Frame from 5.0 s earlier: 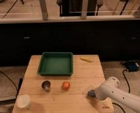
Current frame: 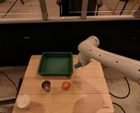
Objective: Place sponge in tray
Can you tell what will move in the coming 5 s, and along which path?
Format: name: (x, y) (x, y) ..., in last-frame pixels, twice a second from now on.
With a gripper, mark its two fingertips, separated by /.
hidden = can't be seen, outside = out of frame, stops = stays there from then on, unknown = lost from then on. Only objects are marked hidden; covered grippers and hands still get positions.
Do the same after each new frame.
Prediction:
blue-gray sponge: (78, 65) (77, 65) (75, 64) (74, 63) (73, 63) (72, 62) (70, 62) (69, 61) (68, 60) (66, 60) (65, 59)
robot's right gripper: (81, 66)/(81, 66) (80, 65)/(80, 65) (79, 64)/(78, 64) (77, 63)/(77, 63) (76, 62)/(75, 61) (74, 61)/(74, 61) (72, 60)/(71, 59) (69, 60)/(69, 59) (68, 59)/(67, 59) stops

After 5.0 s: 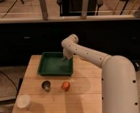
blue-gray sponge: (65, 59) (65, 59) (64, 60) (64, 60) (64, 60) (63, 61) (63, 61) (63, 61) (63, 62) stops
robot's right gripper: (67, 60)/(66, 59) (67, 60)/(66, 59) (67, 60)/(66, 60) (67, 60)/(66, 60) (66, 61)/(65, 60) (65, 61)/(65, 61) (65, 61)/(64, 61) (65, 62)/(64, 61) (65, 62)/(63, 61) stops

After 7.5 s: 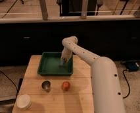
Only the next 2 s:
robot's right gripper: (65, 64)/(63, 62) (66, 64)/(63, 62) (69, 65)/(59, 61) stops

